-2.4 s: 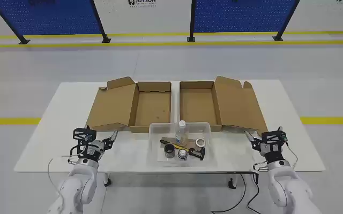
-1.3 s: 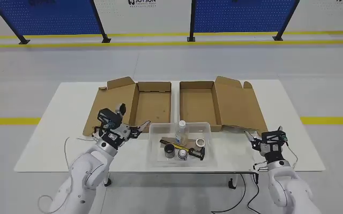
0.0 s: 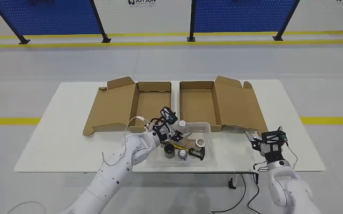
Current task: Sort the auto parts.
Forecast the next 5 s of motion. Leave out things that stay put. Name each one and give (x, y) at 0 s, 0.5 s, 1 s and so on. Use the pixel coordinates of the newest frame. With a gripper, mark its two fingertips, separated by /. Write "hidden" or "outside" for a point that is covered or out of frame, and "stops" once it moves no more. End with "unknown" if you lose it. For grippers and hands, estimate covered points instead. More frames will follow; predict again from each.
clear plastic bottle: (182, 134) (182, 134) (182, 134) (183, 134) (184, 133) (186, 132) (183, 127) (178, 130) (175, 125) (169, 104) (153, 103)
robot's left gripper: (173, 112)/(191, 134) (176, 115)/(194, 138) (178, 119)/(195, 142) (179, 120)/(194, 140) (184, 122)/(192, 133) (185, 122)/(193, 133) (181, 115)/(190, 126) (173, 119)/(183, 131) (171, 117)/(180, 129) (163, 95)/(174, 104) (148, 95)/(160, 101)

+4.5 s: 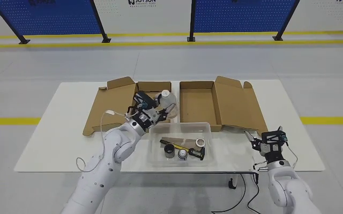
clear plastic bottle: (169, 104) (153, 103) (145, 104) (144, 106) stops
robot's left gripper: (163, 95)/(174, 104) (148, 95)/(160, 101) (140, 97)/(151, 101) (136, 99)/(150, 104) (130, 96)/(154, 107) (132, 96)/(158, 112) (149, 116)/(168, 139) (153, 122)/(170, 146) (156, 121)/(175, 142) (159, 133)/(176, 152) (160, 136)/(173, 150)

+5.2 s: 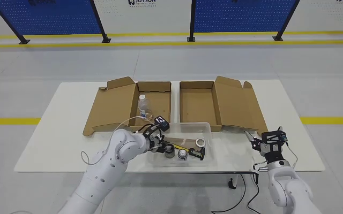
dark cylindrical part: (169, 151) (169, 151) (169, 151) (170, 149) (172, 147) (174, 143) (176, 140) (177, 136) (164, 129) (150, 122) (142, 118)
robot's left gripper: (161, 138)/(172, 149) (164, 141)/(172, 149) (165, 142)/(173, 150) (168, 145)/(170, 146) (169, 140)/(170, 142) (170, 137)/(171, 138) (172, 132)/(173, 133) (173, 130)/(174, 132) (158, 120)/(159, 121) (140, 115)/(142, 116) (135, 114)/(137, 115)

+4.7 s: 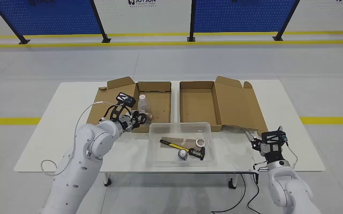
robot's left gripper: (139, 115)/(140, 116) (134, 114)/(135, 114) (133, 113)/(134, 114) (135, 116)/(137, 117) (137, 118)/(138, 118) (135, 114)/(141, 116) (149, 109)/(156, 114) (178, 134)/(186, 144) (179, 138)/(191, 156) (179, 142)/(192, 160) (180, 145)/(190, 160)

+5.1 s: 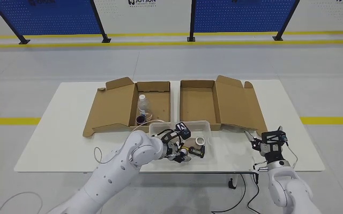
small can with white cap: (183, 154) (183, 153) (184, 152) (184, 153) (183, 154) (183, 154) (183, 153) (183, 150) (183, 148) (174, 131) (167, 117)
robot's left gripper: (180, 145)/(190, 160) (181, 141)/(191, 155) (181, 144)/(190, 156) (181, 145)/(190, 157) (182, 148)/(190, 159) (182, 147)/(189, 157) (182, 146)/(189, 156) (184, 143)/(191, 154) (182, 139)/(189, 150) (174, 124)/(183, 133) (165, 108)/(175, 116)

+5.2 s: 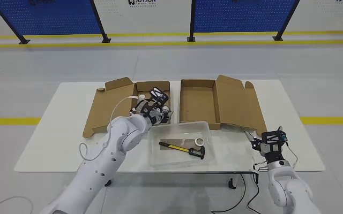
robot's left gripper: (163, 104)/(173, 112) (161, 105)/(170, 112) (160, 108)/(169, 114) (160, 109)/(169, 115) (154, 99)/(176, 115) (137, 93)/(167, 106) (109, 113)/(143, 114) (104, 119)/(139, 117) stops
robot's right gripper: (245, 131)/(279, 127) (245, 131)/(279, 127) (245, 131)/(279, 127) (245, 131)/(279, 127) (245, 131)/(279, 127) (245, 131)/(279, 127) (245, 131)/(279, 127) (245, 131)/(279, 127) (245, 131)/(279, 127) (240, 123)/(274, 115) (224, 132)/(248, 107)

